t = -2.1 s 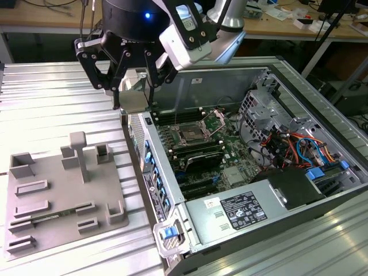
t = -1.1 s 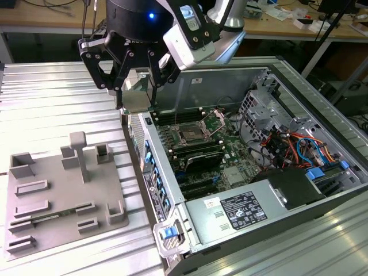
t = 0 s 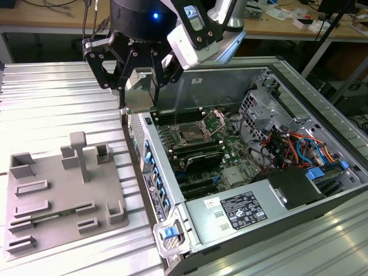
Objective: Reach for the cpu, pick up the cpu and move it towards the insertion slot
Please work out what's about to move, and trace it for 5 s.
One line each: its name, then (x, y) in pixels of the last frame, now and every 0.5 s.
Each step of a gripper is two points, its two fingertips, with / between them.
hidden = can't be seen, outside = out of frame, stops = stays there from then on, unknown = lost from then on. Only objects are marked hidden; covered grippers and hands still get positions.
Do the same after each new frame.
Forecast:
square silver CPU: (139, 101) (143, 101) (147, 101) (150, 100) (155, 99) (160, 99) (163, 98) (167, 98) (170, 98) (174, 97) (178, 97)
black two-finger gripper: (122, 106)/(155, 102) (126, 106)/(159, 102) (130, 105)/(163, 101) (134, 105)/(166, 101) (138, 104)/(170, 100) (144, 103)/(175, 100) (147, 103)/(178, 99) (151, 103)/(181, 99) (155, 102)/(185, 98) (159, 102)/(188, 98) (163, 101)/(192, 97)

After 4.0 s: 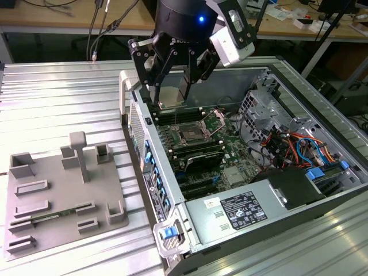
square silver CPU: (170, 98) (174, 97) (178, 97) (182, 96) (186, 96) (189, 96) (192, 96) (196, 96) (198, 95) stops
black two-finger gripper: (155, 102)/(185, 98) (159, 102)/(188, 98) (163, 101)/(192, 97) (167, 101)/(195, 97) (171, 101)/(199, 97) (175, 100)/(202, 96) (178, 100)/(205, 96) (182, 100)/(209, 96) (184, 99)/(210, 95) (185, 99)/(211, 95) (187, 99)/(213, 95)

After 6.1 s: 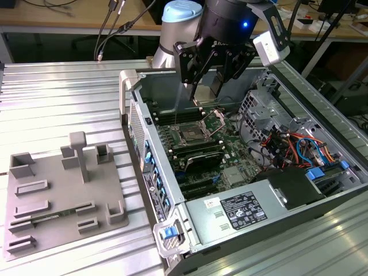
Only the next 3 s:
square silver CPU: (204, 95) (204, 95) (204, 95) (205, 94) (204, 93) (203, 89) (202, 82)
black two-finger gripper: (190, 99)/(216, 95) (190, 99)/(216, 95) (191, 99)/(216, 95) (192, 98)/(217, 94) (192, 96)/(216, 93) (191, 92)/(215, 89) (190, 85)/(213, 81)

